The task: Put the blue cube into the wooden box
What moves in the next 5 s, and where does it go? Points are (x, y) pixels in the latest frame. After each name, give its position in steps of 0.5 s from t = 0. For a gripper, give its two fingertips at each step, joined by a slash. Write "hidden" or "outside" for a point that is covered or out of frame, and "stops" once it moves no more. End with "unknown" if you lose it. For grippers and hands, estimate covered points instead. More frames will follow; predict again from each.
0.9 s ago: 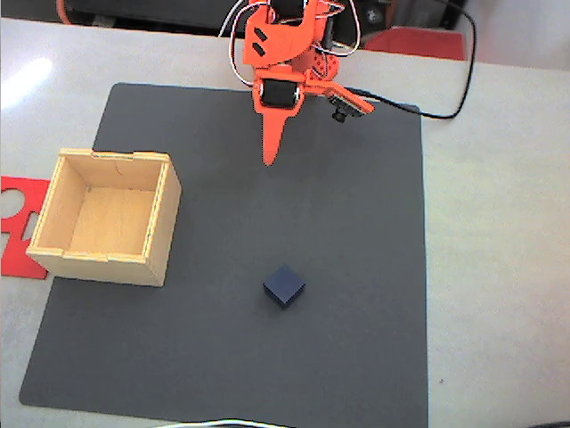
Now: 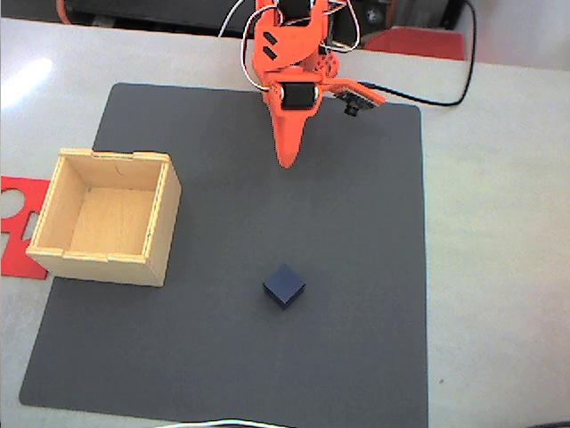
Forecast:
dark blue cube: (284, 286) (284, 286) (284, 286) (284, 286) (284, 286) (272, 281) (186, 255) (88, 210) (63, 197) (87, 209) (97, 211)
gripper: (284, 166)/(285, 167) (246, 178)/(248, 186) (216, 230)/(219, 259) (227, 266)/(252, 306) (247, 268)/(284, 301) (260, 279)/(274, 292) (187, 277)/(200, 293) (47, 195)/(37, 208) (66, 207)/(57, 222) (90, 213)/(82, 229) (97, 211)/(91, 228)

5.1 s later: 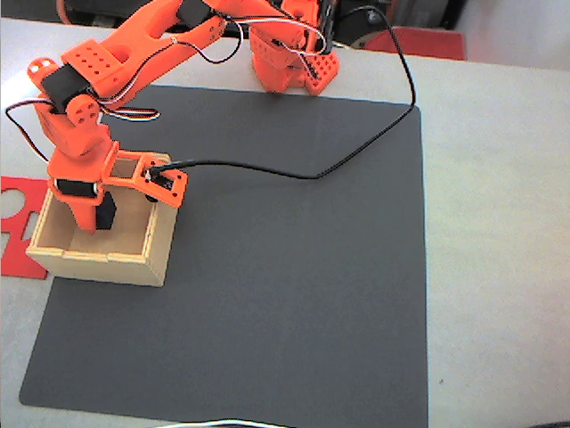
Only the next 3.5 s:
dark blue cube: (99, 210) (130, 221) stops
gripper: (98, 210)/(92, 228) (105, 210)/(98, 232) (55, 174)/(51, 181) (244, 42)/(244, 42) (302, 13)/(302, 13) (291, 93)/(291, 93) (267, 168)/(267, 168) (264, 171)/(264, 171)

